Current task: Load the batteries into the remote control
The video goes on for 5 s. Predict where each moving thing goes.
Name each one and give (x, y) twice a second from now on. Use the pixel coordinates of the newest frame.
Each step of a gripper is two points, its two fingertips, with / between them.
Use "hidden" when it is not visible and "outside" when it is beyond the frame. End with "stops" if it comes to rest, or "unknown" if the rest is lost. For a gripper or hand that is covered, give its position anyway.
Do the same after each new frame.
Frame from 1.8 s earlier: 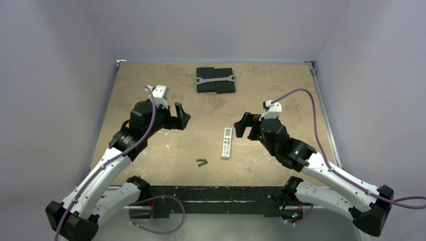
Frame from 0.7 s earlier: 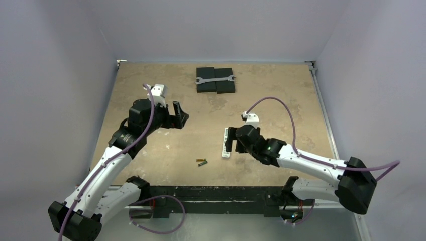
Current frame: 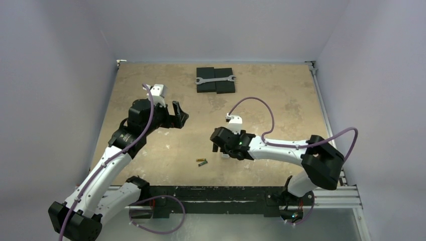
white remote control: (227, 142) hidden hidden hidden hidden (225, 142) (221, 142) (215, 145) (208, 147) (206, 146) (205, 146)
robot's left gripper: (169, 112)/(188, 115) (169, 112)/(188, 115) (169, 112)/(187, 115) (169, 112)/(187, 115) (170, 113)/(188, 116) (179, 117)/(195, 121) (191, 128)/(203, 131) (200, 136)/(206, 137) (203, 136)/(204, 137) stops
robot's right gripper: (217, 145)/(234, 146) (219, 148)/(234, 149) (221, 149)/(233, 150) (222, 149)/(230, 150) (223, 150)/(230, 150) (222, 151)/(230, 151) (221, 153)/(227, 151) (217, 154)/(221, 153) (212, 158)/(212, 157) (210, 155)/(209, 155) (209, 156)/(208, 155)

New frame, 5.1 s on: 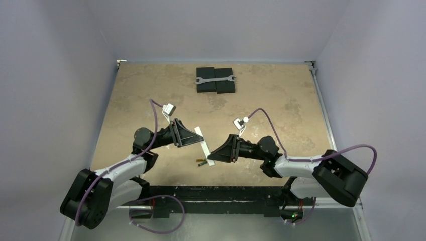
white remote control: (204, 146) (204, 147) (204, 148) (202, 148) (201, 147) (201, 147) (203, 148) (210, 144) (207, 155) (208, 158) (208, 158)
robot's left gripper: (204, 138)/(203, 138) (203, 138)/(203, 137) (202, 141)/(203, 139) (200, 143)/(202, 140) (199, 143)/(201, 140) (199, 143)/(201, 140) (199, 145)/(203, 141) (201, 145)/(205, 143) (202, 143)/(205, 144) (202, 150)/(204, 153) (204, 153)/(204, 154)
robot's right gripper: (208, 156)/(208, 155) (208, 156)/(210, 153) (203, 154)/(212, 148) (200, 160)/(212, 152) (200, 160)/(209, 155) (205, 158)/(208, 156) (207, 159)/(210, 157) (215, 154)/(218, 152) (213, 165)/(215, 162) stops

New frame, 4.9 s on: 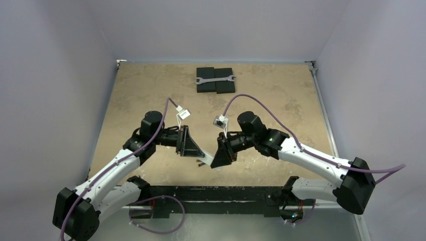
white remote control: (208, 158) (209, 158) (210, 156) (211, 152) stops
white battery cover: (214, 162) (215, 161) (216, 160) (218, 155) (220, 150) stops
robot's left gripper: (203, 152)/(204, 154) (205, 153)/(205, 155) (206, 153)/(206, 155) (207, 150)/(207, 150) stops
robot's right gripper: (211, 165)/(212, 163) (213, 164)/(213, 162) (213, 164)/(214, 160) (214, 160)/(219, 153) (219, 149)/(227, 146) (221, 149)/(227, 148) (221, 148)/(224, 148) (222, 148)/(224, 148) (223, 149)/(225, 149) stops

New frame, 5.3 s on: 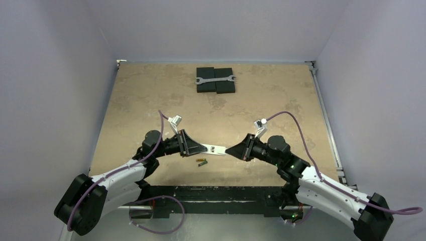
white remote control: (212, 150) (210, 149) (205, 146) (200, 144) (198, 144) (200, 145) (202, 146) (203, 147) (204, 148) stops
white battery cover: (222, 151) (223, 149) (227, 145) (232, 142) (236, 136) (236, 131) stops
robot's left gripper: (206, 149)/(207, 148) (205, 149)/(206, 149) (203, 145)/(205, 145) (198, 143)/(200, 143) (197, 143)/(199, 143) (198, 145)/(200, 145) (200, 146)/(202, 146) (201, 147)/(203, 147) (202, 148)/(204, 148) (204, 149)/(206, 148) (204, 150)/(207, 148)
robot's right gripper: (226, 150)/(227, 150) (227, 150)/(228, 150) (230, 145)/(231, 145) (233, 144)/(234, 144) (237, 134)/(238, 135) (238, 129)/(239, 129) (238, 129)/(239, 130) (237, 129)/(241, 132) (240, 130)/(246, 134) (243, 130)/(250, 133) (245, 132)/(252, 135)

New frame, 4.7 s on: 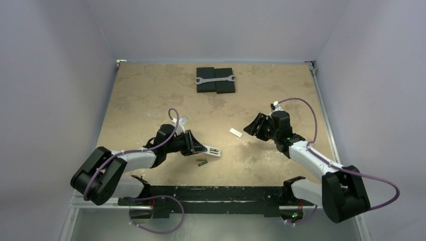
robot's left gripper: (204, 149)/(206, 149) (204, 149)/(208, 147) (197, 150)/(207, 147) (191, 152)/(202, 149) (188, 148)/(200, 147) (186, 144)/(198, 143) (183, 138)/(195, 138) (181, 136)/(193, 137) (178, 132)/(191, 133) stops
robot's right gripper: (244, 129)/(251, 132) (244, 135)/(251, 138) (238, 139)/(245, 140) (227, 144)/(234, 144) (218, 148)/(225, 145) (210, 153)/(218, 149) (205, 157)/(215, 155) (200, 163)/(209, 162) (196, 163)/(205, 164) stops

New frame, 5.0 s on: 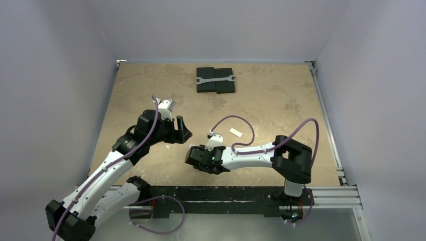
robot's right gripper: (198, 163)/(206, 165) (198, 162)/(206, 164) (199, 160)/(206, 162) (200, 160)/(206, 162) (202, 160)/(205, 161) (204, 163)/(205, 163) (203, 159)/(205, 158) (207, 159)/(209, 158) (213, 151)/(214, 149) stops

